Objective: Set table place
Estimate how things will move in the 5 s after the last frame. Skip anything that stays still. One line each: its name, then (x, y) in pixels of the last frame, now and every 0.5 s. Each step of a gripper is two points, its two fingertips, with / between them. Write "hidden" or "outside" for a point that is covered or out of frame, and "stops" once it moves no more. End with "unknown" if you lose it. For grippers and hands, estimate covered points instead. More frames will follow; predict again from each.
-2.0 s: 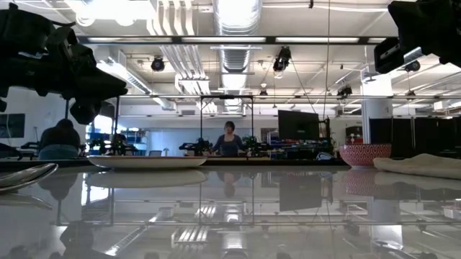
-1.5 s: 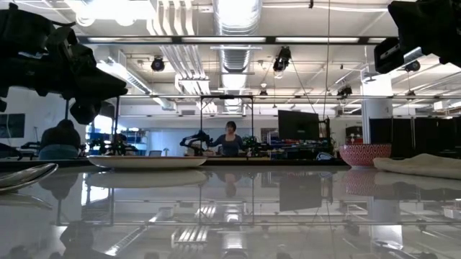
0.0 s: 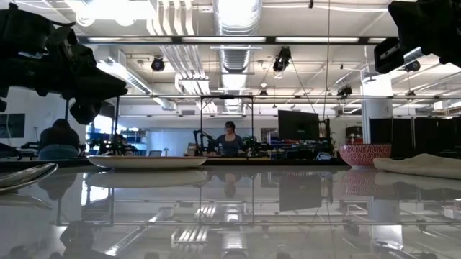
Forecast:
white plate with orange rim: (148, 162) (148, 162) (148, 162) (148, 162) (148, 162) (148, 162) (148, 162) (148, 162) (150, 162) (160, 162) (171, 163)
robot's left gripper: (124, 97)/(123, 92) (124, 97)/(123, 92) (124, 97)/(123, 92) (125, 95)/(124, 90) (130, 47)/(128, 42) (128, 46)/(128, 42) (152, 92)/(155, 90) (139, 116)/(142, 115) (122, 148)/(124, 147) (126, 158)/(126, 158) (145, 161)/(145, 161)

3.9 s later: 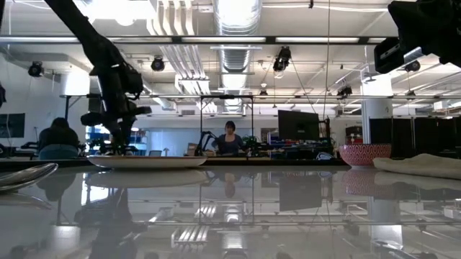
white plate with orange rim: (148, 162) (158, 162) (168, 163) (182, 163) (197, 164) (205, 164) stops
robot's left gripper: (123, 143)/(127, 142) (124, 157)/(124, 157) (141, 160)/(141, 160) (156, 161)/(156, 161) (160, 152)/(160, 152) (162, 151)/(162, 151) (164, 150)/(164, 150) (165, 150)/(165, 150) (164, 151)/(164, 151) (161, 155)/(161, 155) (160, 162)/(160, 162)
robot's right gripper: (390, 6)/(390, 6) (390, 6)/(390, 6) (390, 6)/(390, 6) (390, 6)/(390, 6) (372, 14)/(372, 14) (363, 41)/(363, 41) (361, 38)/(361, 38) (348, 37)/(348, 37) (315, 85)/(315, 85) (276, 132)/(276, 132) (266, 153)/(266, 153)

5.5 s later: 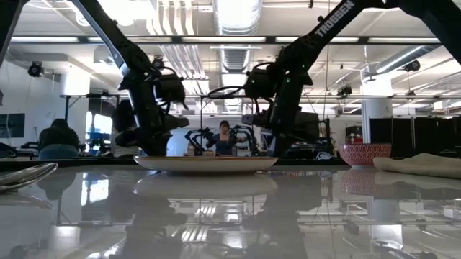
white plate with orange rim: (205, 164) (210, 165) (230, 166) (234, 167) (241, 168) stops
robot's left gripper: (162, 162)/(162, 162) (165, 164)/(165, 164) (170, 165)/(170, 165) (170, 166)/(170, 166) (175, 165)/(175, 165) (177, 157)/(177, 157) (189, 131)/(189, 131) stops
robot's right gripper: (269, 166)/(269, 166) (270, 168)/(270, 168) (287, 165)/(287, 165) (298, 167)/(298, 167) (305, 169)/(305, 169) (297, 147)/(297, 147) (323, 116)/(325, 116) (347, 136)/(353, 134) (342, 142)/(348, 141) (339, 149)/(346, 148) (352, 160)/(357, 159)

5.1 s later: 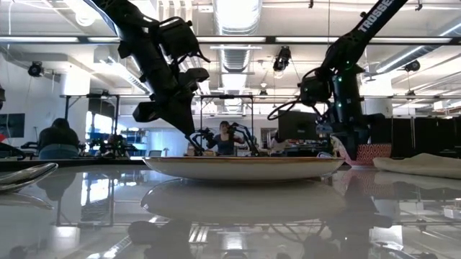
red patterned bowl: (364, 155) (359, 153) (339, 144) (313, 126) (296, 119) (268, 120) (247, 124) (242, 131) (239, 136) (238, 140) (238, 144)
robot's left gripper: (189, 131)/(191, 130) (188, 131)/(190, 130) (191, 129)/(193, 128) (188, 109)/(189, 108) (152, 56)/(152, 56) (135, 43)/(135, 42) outside outside stops
robot's right gripper: (354, 161)/(358, 160) (354, 160)/(354, 160) (324, 146)/(324, 146) (300, 121)/(300, 121) (303, 123)/(303, 123) (275, 120)/(275, 121) (248, 129)/(248, 129) (244, 135)/(243, 135) (239, 141)/(239, 140) stops

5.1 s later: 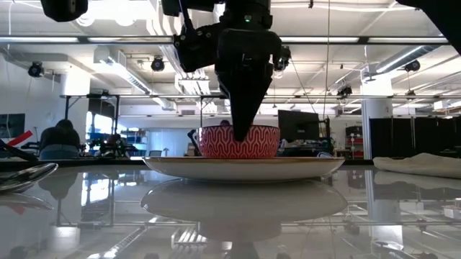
metal spoon: (23, 177) (23, 177) (23, 177) (23, 177) (23, 177) (23, 177) (23, 177) (22, 179) (22, 180) (15, 180) (3, 179)
robot's left gripper: outside outside outside outside outside (41, 40)/(41, 39) (8, 121)/(8, 121) (31, 158)/(31, 158) (18, 183)/(18, 183) outside outside
robot's right gripper: (239, 141)/(239, 141) (236, 94)/(237, 97) (302, 80)/(302, 80) outside outside outside outside outside (432, 32)/(434, 42) outside (337, 33)/(344, 43)

